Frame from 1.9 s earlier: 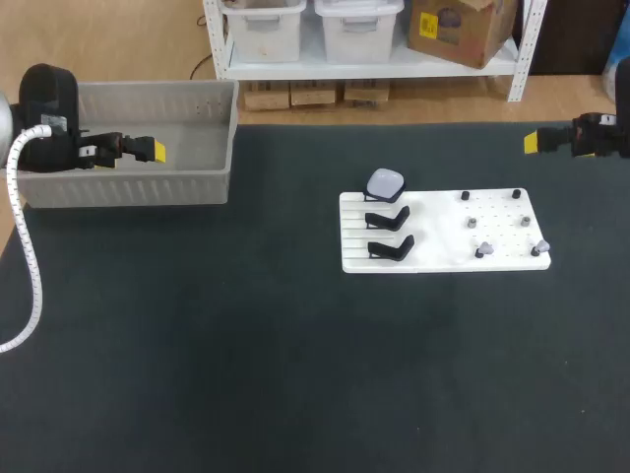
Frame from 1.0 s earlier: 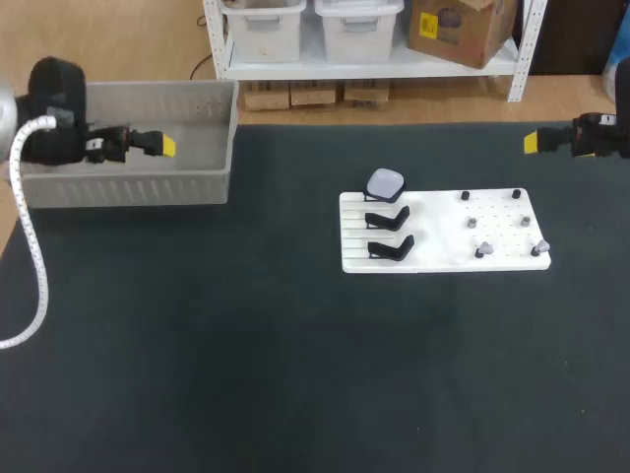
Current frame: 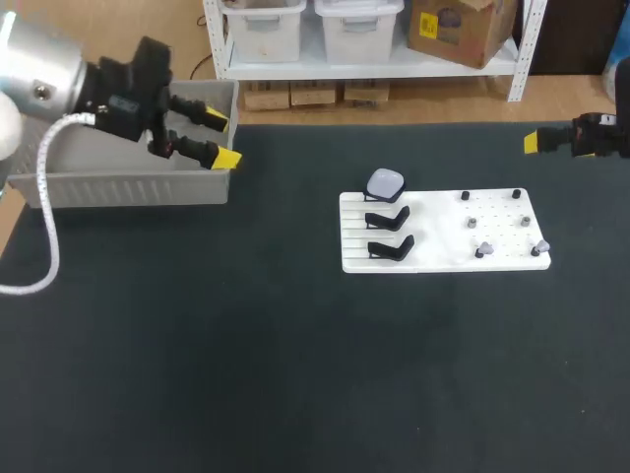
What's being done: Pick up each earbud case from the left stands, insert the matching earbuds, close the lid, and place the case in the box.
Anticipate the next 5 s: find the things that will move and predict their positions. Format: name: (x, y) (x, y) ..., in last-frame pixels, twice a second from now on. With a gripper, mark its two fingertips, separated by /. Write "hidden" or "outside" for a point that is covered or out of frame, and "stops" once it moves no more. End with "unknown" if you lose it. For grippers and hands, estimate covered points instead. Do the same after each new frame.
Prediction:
robot's left gripper: (224, 127)/(235, 159) (237, 126)/(234, 159) (261, 132)/(259, 172) (300, 141)/(295, 181) (321, 152)/(318, 189) (336, 166)/(334, 192) (352, 172)/(349, 193) (361, 173)/(358, 190) (369, 178)/(367, 194) (373, 179)/(371, 195) (376, 179)/(374, 193)

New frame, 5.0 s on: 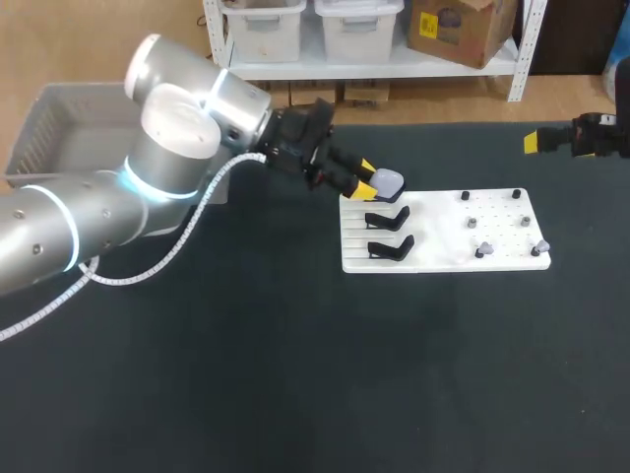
lavender earbud case: (385, 183) (386, 183) (385, 171) (387, 143) (381, 148) (373, 162) (373, 155) (378, 158) (386, 167) (391, 172) (395, 175)
robot's left gripper: (376, 179)/(374, 193) (381, 181)/(379, 194) (380, 178)/(379, 187) (384, 142)/(381, 151) (379, 146)/(375, 157) (370, 160)/(366, 171) (368, 150)/(367, 162) (367, 151)/(368, 163) (378, 164)/(380, 176) (387, 171)/(389, 183) (391, 174)/(393, 186)
robot's right gripper: (528, 148)/(573, 151) (528, 148)/(573, 151) (528, 148)/(573, 151) (528, 148)/(573, 151) (528, 148)/(573, 151) (528, 147)/(573, 151) (528, 147)/(573, 151) (528, 147)/(573, 151) (506, 175)/(549, 173) (464, 199)/(507, 194) (429, 199)/(474, 193)

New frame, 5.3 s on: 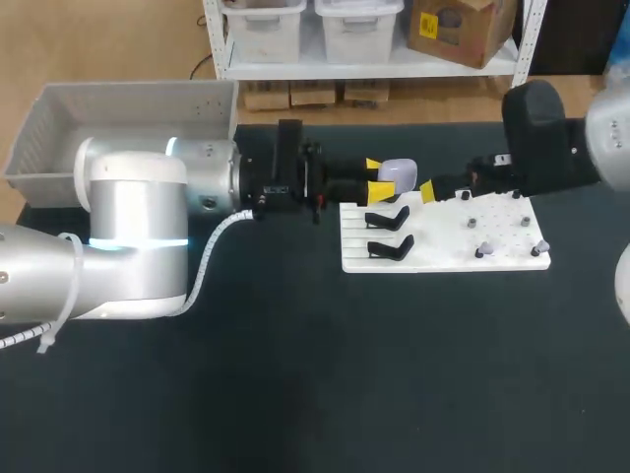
robot's right gripper: (426, 196)/(471, 191) (410, 185)/(458, 181) (402, 185)/(450, 183) (406, 172)/(454, 172) (432, 183)/(480, 171) (496, 241)/(546, 218) (514, 255)/(569, 226) (510, 255)/(564, 230) (513, 255)/(568, 230) (522, 259)/(567, 236) (530, 255)/(555, 242)

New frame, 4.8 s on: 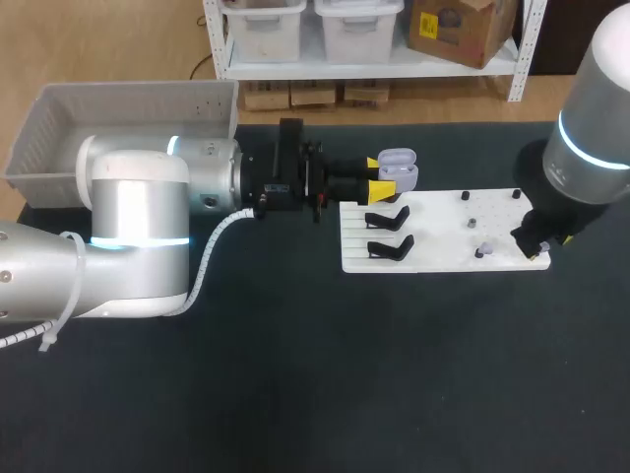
lavender earbud case: (398, 170) (398, 170) (398, 170) (398, 170) (398, 170) (398, 170) (398, 170) (398, 170) (398, 170) (398, 170) (409, 177)
lavender earbud: (541, 247) (541, 247) (542, 247) (543, 247) (544, 240) (545, 225) (534, 221) (521, 214) (501, 203) (489, 195) (474, 185)
robot's left gripper: (392, 174)/(393, 185) (392, 174)/(393, 186) (392, 174)/(393, 185) (392, 174)/(393, 185) (392, 174)/(393, 185) (392, 174)/(393, 186) (392, 174)/(393, 185) (392, 174)/(393, 185) (392, 174)/(393, 185) (392, 174)/(393, 185) (405, 179)/(405, 192)
robot's right gripper: (531, 254)/(558, 241) (532, 254)/(554, 243) (536, 252)/(552, 244) (537, 253)/(549, 247) (539, 246)/(549, 242) (534, 230)/(546, 227) (530, 227)/(542, 223) (517, 218)/(530, 217) (497, 206)/(511, 205) (482, 198)/(497, 198) (469, 187)/(483, 189)

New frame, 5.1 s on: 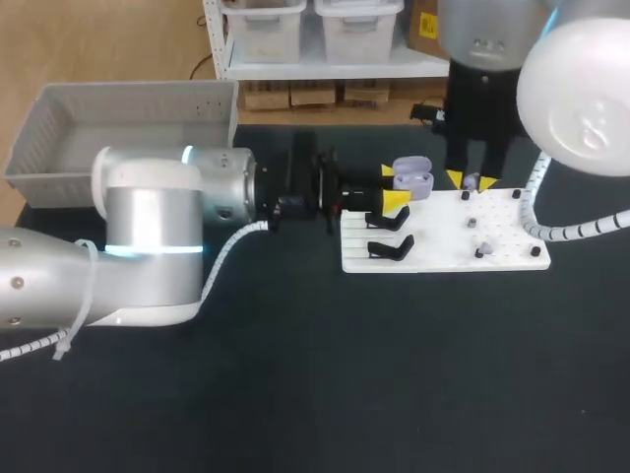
lavender earbud: (471, 182) (456, 179) (442, 176) (432, 174) (424, 173) (424, 175) (425, 178) (426, 179) (427, 182) stops
robot's right gripper: (466, 185)/(481, 188) (445, 182)/(459, 185) (442, 179)/(455, 182) (429, 178)/(442, 181) (424, 175)/(436, 179) (425, 177)/(437, 181) (425, 178)/(437, 182) (426, 179)/(437, 183) (412, 176)/(446, 188) (427, 188)/(468, 201) (460, 217)/(502, 232)

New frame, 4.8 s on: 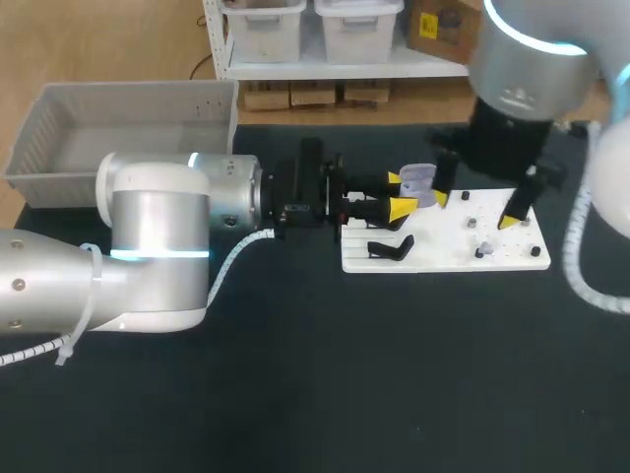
robot's right gripper: (448, 206)/(500, 224) (465, 223)/(514, 242) (460, 222)/(523, 250) (460, 222)/(523, 250) (464, 219)/(526, 247) (474, 232)/(536, 255) (462, 242)/(518, 256) (478, 247)/(503, 254) (480, 249)/(502, 257) (479, 251)/(498, 258) (479, 250)/(494, 255)

